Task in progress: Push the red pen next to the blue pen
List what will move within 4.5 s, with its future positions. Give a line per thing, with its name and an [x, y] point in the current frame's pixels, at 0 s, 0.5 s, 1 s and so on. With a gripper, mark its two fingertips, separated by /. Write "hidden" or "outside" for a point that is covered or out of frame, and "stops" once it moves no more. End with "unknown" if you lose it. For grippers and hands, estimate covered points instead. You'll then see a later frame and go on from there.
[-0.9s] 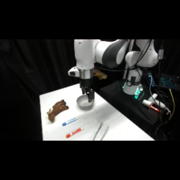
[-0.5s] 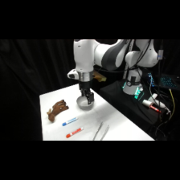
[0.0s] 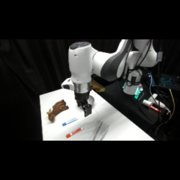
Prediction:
red marker pen: [75, 132] [75, 132] [75, 132] hidden hidden [74, 129] [72, 124] [72, 123] stops
black robot gripper: [86, 117]/[79, 107] [79, 133]/[73, 120] [77, 145]/[72, 133] [78, 153]/[73, 139] [77, 148]/[72, 136] [75, 144]/[71, 132] [71, 140]/[68, 128] [69, 138]/[67, 126] [66, 133]/[65, 122] [61, 125]/[61, 114]

